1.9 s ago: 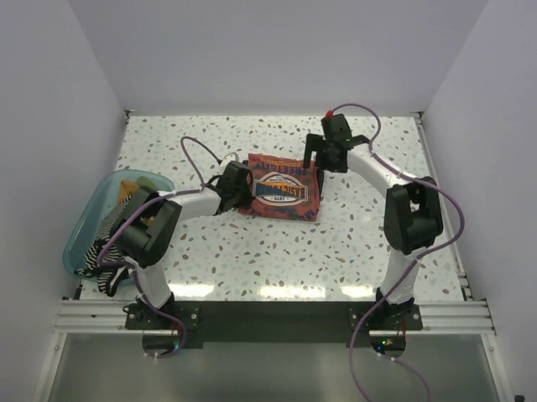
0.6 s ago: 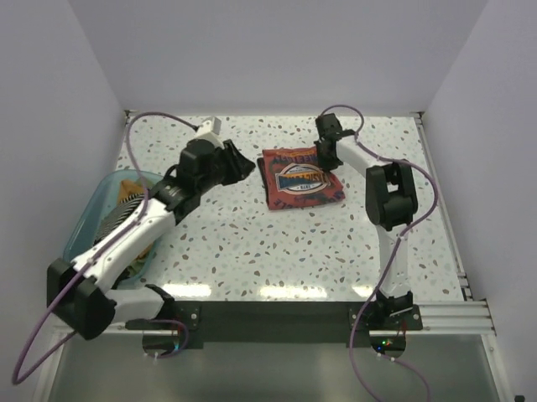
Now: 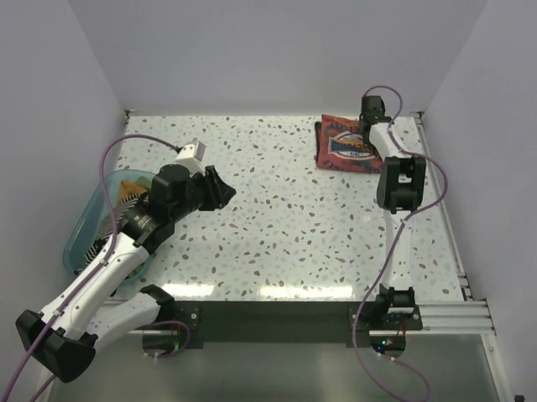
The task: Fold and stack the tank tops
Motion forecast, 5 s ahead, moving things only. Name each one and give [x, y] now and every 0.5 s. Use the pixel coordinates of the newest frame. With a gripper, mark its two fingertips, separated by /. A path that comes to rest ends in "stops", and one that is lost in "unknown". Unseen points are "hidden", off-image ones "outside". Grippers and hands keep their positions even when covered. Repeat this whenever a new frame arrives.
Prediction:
red printed tank top: [351, 145] [373, 140] [386, 138] [391, 137] stops
black-and-white striped tank top: [114, 239] [114, 239] [114, 239] [114, 239] [114, 239] [115, 238] [118, 236] [117, 210] [115, 180] [114, 193] [122, 220]
robot's left gripper: [225, 191]/[234, 190] [226, 198]/[236, 198] [229, 200]/[239, 200] [231, 199]/[241, 199] [220, 195]/[233, 193] [142, 210]/[156, 194] [120, 239]/[131, 218] [115, 209]/[117, 205] [108, 161]/[110, 158] [99, 187]/[106, 178] [108, 209]/[122, 191]
robot's right gripper: [377, 143]/[378, 143] [399, 137]/[399, 137] [414, 130]/[415, 130] [402, 131]/[427, 129] [350, 120]/[377, 122] [282, 184]/[309, 182] [277, 204]/[303, 200] [277, 207]/[303, 202] [277, 197]/[303, 194] [274, 203]/[299, 201] [272, 208]/[297, 205]

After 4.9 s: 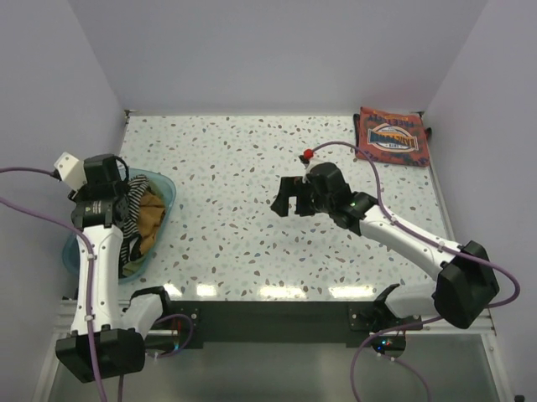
black-and-white striped tank top: [122, 219] [120, 221] [116, 215] [114, 209] [117, 212] [117, 212] [117, 211] [112, 191] [177, 128] [257, 151] [255, 219]
robot's left gripper: [104, 203]/[115, 188] [128, 212]/[142, 196] [125, 194]/[126, 193] [113, 184]/[114, 183] [118, 210]/[131, 198] [114, 215]/[129, 202] [121, 216]/[121, 216] [81, 136]/[81, 136] [167, 44]/[167, 44] [244, 101]/[244, 101] [206, 157]/[208, 156]
robot's right gripper: [272, 207]/[297, 204] [274, 214]/[299, 211] [273, 215]/[297, 211] [272, 217]/[296, 214] [271, 219]/[294, 216] [269, 219]/[292, 216] [267, 220]/[290, 217] [264, 212]/[287, 208] [272, 167]/[299, 166] [304, 156]/[334, 157] [310, 196]/[339, 196]

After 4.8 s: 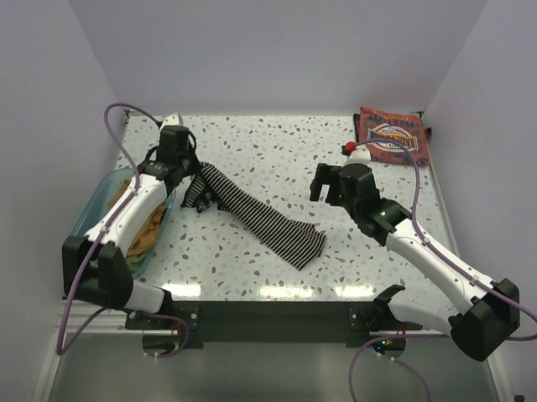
black-and-white striped tank top: [258, 216] [251, 224] [245, 229] [244, 229] [249, 229] [253, 229] [255, 232] stops
robot's left gripper: [196, 164]/[198, 163] [216, 140]/[222, 138] [243, 202]/[250, 201] [278, 251]/[290, 253] [279, 247]/[279, 247] [242, 216]/[249, 214] [244, 250]/[255, 249] [252, 270]/[264, 272] [251, 277]/[264, 279] [251, 281]/[258, 283] [255, 282]/[256, 282]
robot's right gripper: [312, 185]/[341, 186] [306, 230]/[326, 229] [304, 250]/[314, 250] [308, 255]/[308, 255] [317, 225]/[317, 225] [274, 247]/[274, 247] [271, 250]/[291, 238] [296, 233]/[313, 228] [297, 230]/[313, 226] [301, 231]/[316, 227] [306, 236]/[320, 234]

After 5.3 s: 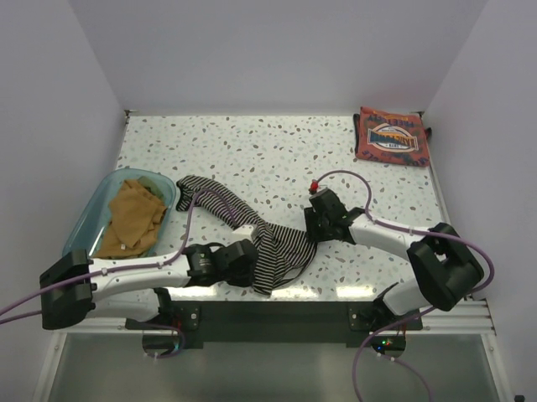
black-and-white striped tank top: [254, 234] [274, 212] [281, 125] [280, 162] [269, 146] [267, 91] [284, 178] [287, 198] [291, 204] [294, 208] [295, 206]
robot's left gripper: [253, 279]/[254, 279] [247, 242]/[247, 242] [191, 96]/[191, 95] [166, 108]/[166, 108] [217, 64]/[218, 64] [198, 35]/[198, 35] [216, 234]/[216, 234] [223, 242]/[223, 242] [225, 251]/[226, 251] stops
robot's right gripper: [307, 237]/[318, 235] [319, 224]/[319, 224] [375, 85]/[375, 85] [410, 108]/[411, 108] [337, 80]/[337, 80] [356, 57]/[357, 57] [347, 231]/[347, 231] [355, 237]/[355, 237] [362, 250]/[363, 250] [371, 246]/[371, 246] [379, 247]/[379, 247]

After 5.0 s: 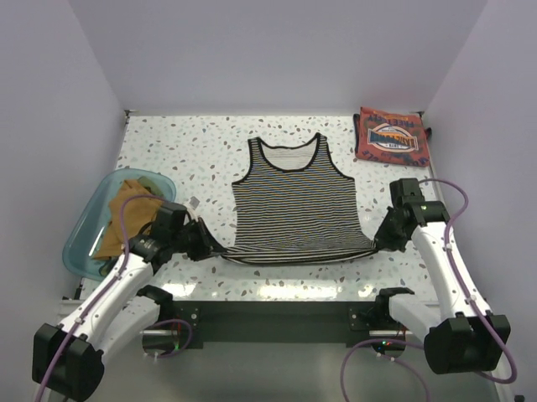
black-and-white striped tank top: [295, 206] [299, 222] [299, 222] [299, 222] [299, 222] [299, 222] [299, 222] [299, 222] [298, 222] [295, 223] [290, 224]
robot's left gripper: [225, 251]/[225, 251] [222, 248]/[231, 243] [227, 205]/[235, 201] [230, 183]/[238, 181] [231, 183]/[235, 183] [232, 183]/[234, 183] [232, 183]/[234, 183] [233, 183]/[234, 182] [233, 182]/[233, 182] [232, 184]/[232, 184] [218, 177]/[218, 177]
robot's right gripper: [379, 247]/[379, 247] [372, 240]/[385, 247] [308, 235]/[319, 238] [258, 259]/[269, 258] [227, 281]/[237, 278] [225, 286]/[232, 284] [222, 288]/[230, 285] [227, 287]/[235, 284] [236, 285]/[236, 285] [234, 283]/[234, 283] [219, 283]/[219, 283]

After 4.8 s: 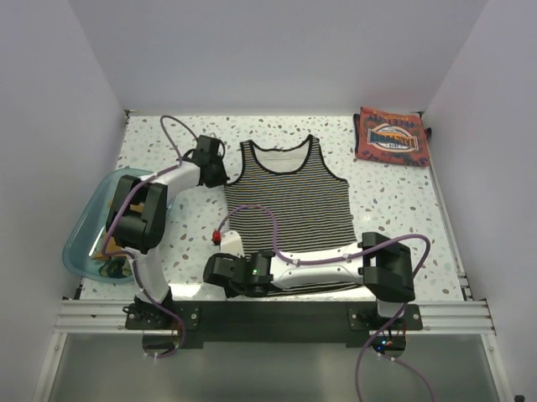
black-and-white striped tank top: [291, 224] [289, 224] [291, 225] [296, 225] [298, 225] [298, 225] [296, 224] [274, 211] stops
robot's left gripper: [225, 182]/[225, 182] [218, 174]/[218, 174] [251, 175]/[251, 175] [269, 173]/[269, 173] [273, 179]/[276, 179] [261, 170]/[263, 169] [251, 181]/[251, 181] [240, 161]/[245, 159] [237, 147]/[249, 143] [295, 219]/[307, 220] [311, 252]/[321, 257]
robot's right gripper: [229, 285]/[229, 285] [226, 280]/[226, 280] [264, 282]/[264, 282] [280, 284]/[280, 284] [285, 284]/[287, 284] [281, 278]/[288, 277] [257, 283]/[263, 281] [218, 260]/[226, 258] [254, 196]/[264, 196] [313, 183]/[322, 187] [318, 182]/[326, 184]

